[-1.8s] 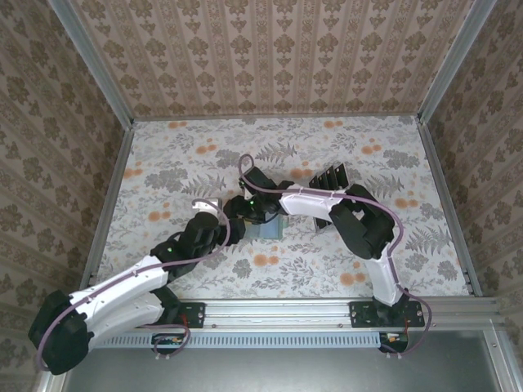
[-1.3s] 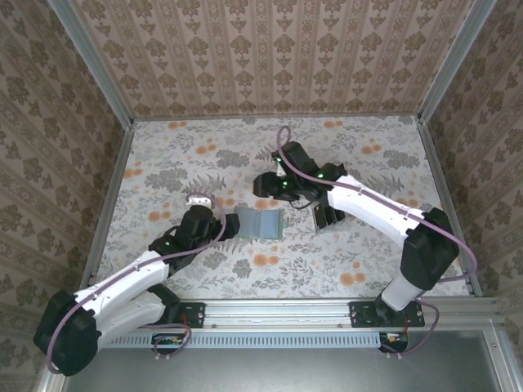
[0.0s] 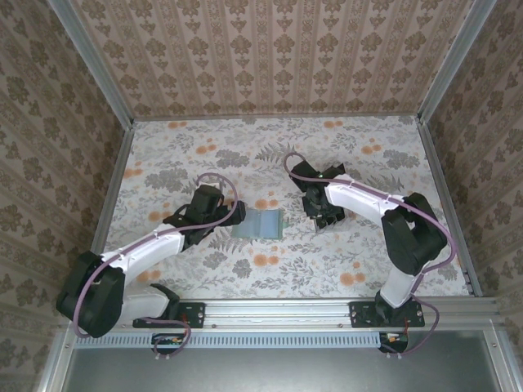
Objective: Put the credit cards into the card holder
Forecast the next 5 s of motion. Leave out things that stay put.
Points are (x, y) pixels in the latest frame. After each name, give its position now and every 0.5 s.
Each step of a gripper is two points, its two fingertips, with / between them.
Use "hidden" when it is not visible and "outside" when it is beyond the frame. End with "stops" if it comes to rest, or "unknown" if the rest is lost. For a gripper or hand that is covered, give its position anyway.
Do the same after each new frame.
black credit card: (320, 220) (320, 220) (317, 219) (314, 218) (308, 213) (279, 216) (263, 223) (260, 224) (265, 225) (267, 224) (269, 223)
robot's left gripper: (212, 209)/(239, 207) (213, 209)/(239, 207) (214, 208)/(240, 206) (215, 207)/(241, 205) (214, 208)/(241, 205) (208, 211)/(236, 209) (206, 212)/(233, 209) (205, 212)/(233, 209) (206, 213)/(234, 210) (214, 215)/(241, 214) (224, 215)/(251, 218)
robot's right gripper: (318, 212)/(327, 211) (316, 214)/(323, 213) (317, 214)/(321, 213) (316, 214)/(317, 214) (312, 206)/(313, 206) (272, 208)/(273, 209) (265, 215)/(266, 215) (262, 219)/(263, 219) (268, 221)/(269, 221) (274, 219)/(275, 219) (274, 219)/(275, 219)

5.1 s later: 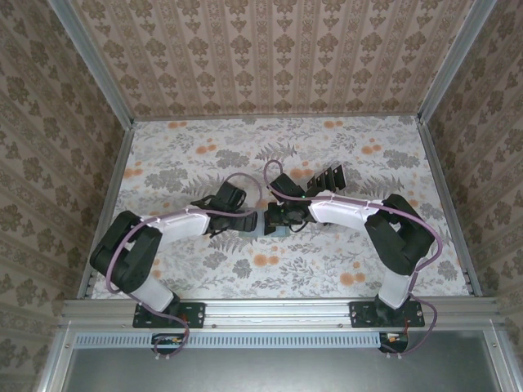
black credit card: (269, 223) (271, 220) (272, 216) (265, 211) (268, 214) (267, 217) stops
robot's right gripper: (274, 219)/(275, 219) (275, 219)/(276, 219) (274, 216)/(275, 216) (269, 209)/(269, 209) (272, 212)/(273, 213) (272, 215)/(272, 215) (270, 214)/(270, 214) (270, 217)/(271, 218) (273, 220)/(273, 220) (271, 218)/(271, 218) (269, 217)/(270, 218)

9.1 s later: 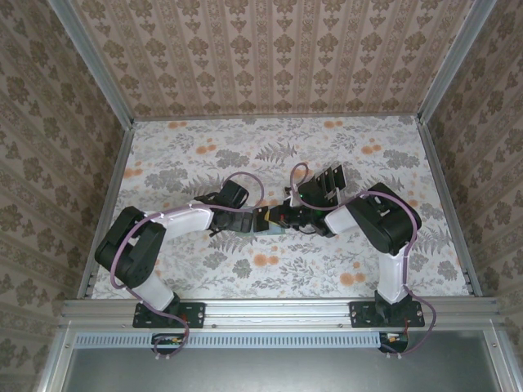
black credit card: (261, 219) (259, 219) (258, 219) (257, 219) (257, 219) (254, 219) (251, 219) (250, 219) (249, 219) (245, 218) (244, 218)
robot's left gripper: (216, 217)/(243, 222) (216, 217)/(243, 222) (215, 217)/(241, 221) (205, 213)/(232, 213) (197, 220)/(224, 220) (198, 222)/(225, 222) stops
robot's right gripper: (265, 218)/(266, 218) (264, 218)/(265, 219) (262, 212)/(274, 217) (265, 208)/(266, 208) (271, 220)/(272, 220) (267, 218)/(267, 218) (256, 218)/(257, 218) (252, 219)/(253, 219) (259, 216)/(260, 216) (255, 220)/(256, 220) (252, 219)/(253, 219)

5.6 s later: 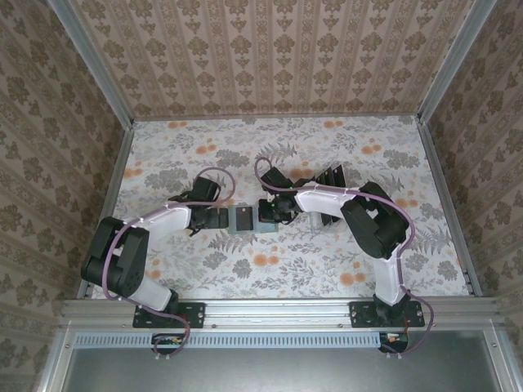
robot's right gripper: (263, 220)/(263, 220) (261, 217)/(262, 217) (257, 216)/(257, 216) (253, 218)/(253, 218) (246, 219)/(247, 219) (249, 218)/(250, 218) (254, 218)/(255, 218) (252, 219)/(253, 219) (249, 221)/(249, 221) (246, 209)/(257, 210) (255, 213)/(269, 213)

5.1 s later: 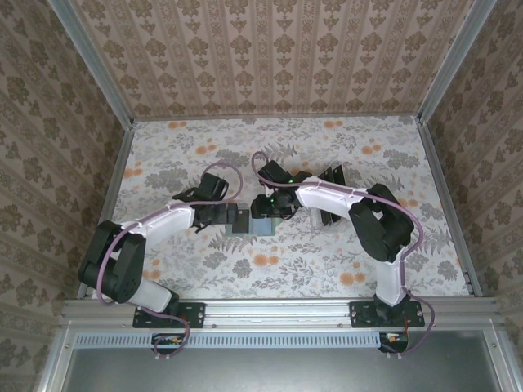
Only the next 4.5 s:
robot's left gripper: (202, 214)/(230, 214) (205, 216)/(233, 216) (206, 217)/(234, 218) (207, 216)/(235, 216) (207, 218)/(234, 218) (211, 219)/(238, 219) (221, 219)/(248, 222) (227, 219)/(254, 223) (224, 222)/(251, 226) (222, 222)/(249, 225)
robot's right gripper: (256, 214)/(270, 214) (257, 216)/(271, 216) (258, 215)/(272, 215) (256, 210)/(269, 210) (254, 216)/(267, 216) (248, 215)/(261, 216) (246, 215)/(259, 217) (246, 215)/(259, 217) (248, 213)/(261, 215) (253, 207)/(266, 210)

